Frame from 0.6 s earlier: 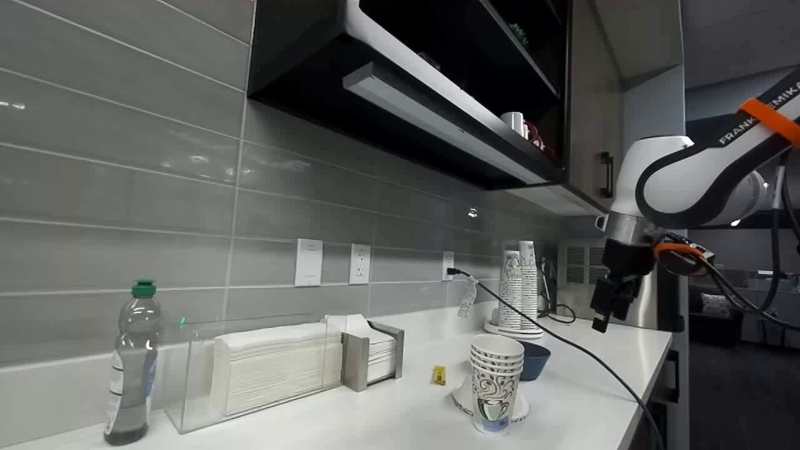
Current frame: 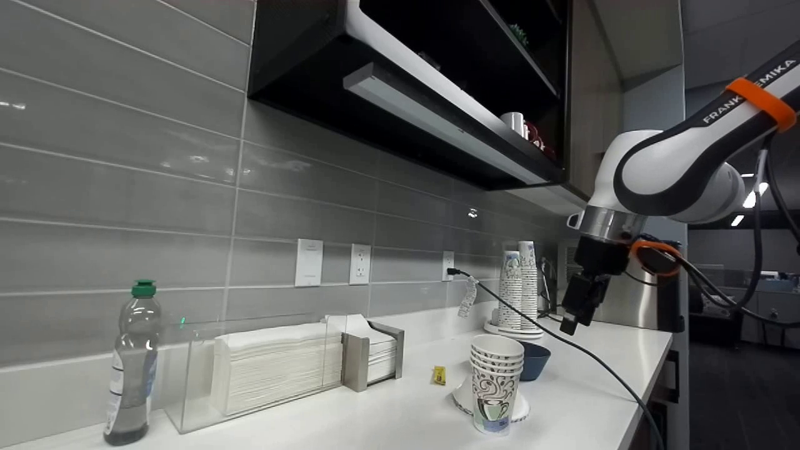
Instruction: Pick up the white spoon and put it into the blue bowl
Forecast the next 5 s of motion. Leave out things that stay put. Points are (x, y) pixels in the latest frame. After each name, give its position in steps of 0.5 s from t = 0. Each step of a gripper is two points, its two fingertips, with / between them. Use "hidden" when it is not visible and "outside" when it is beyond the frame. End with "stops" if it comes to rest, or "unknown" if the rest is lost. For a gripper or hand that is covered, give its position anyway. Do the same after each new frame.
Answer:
gripper: (583, 324)/(568, 332) (560, 325)/(560, 330) (563, 329)/(567, 335) (508, 381)/(534, 409) outside outside outside outside outside outside (468, 325)/(464, 327)

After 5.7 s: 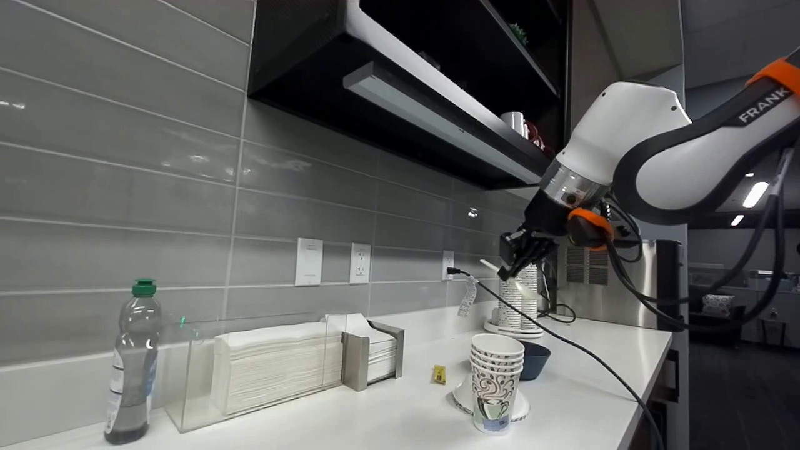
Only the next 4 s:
white plastic spoon: (511, 280) (544, 290) (539, 309) (517, 318) (520, 322) (519, 338) hidden hidden hidden
gripper: (505, 277)/(501, 277) (559, 290)/(555, 290) (532, 299)/(528, 299) (502, 308)/(498, 308) (515, 312)/(512, 312) (515, 331)/(511, 331) (520, 338)/(508, 336) (526, 317)/(502, 312) (542, 286)/(520, 278)

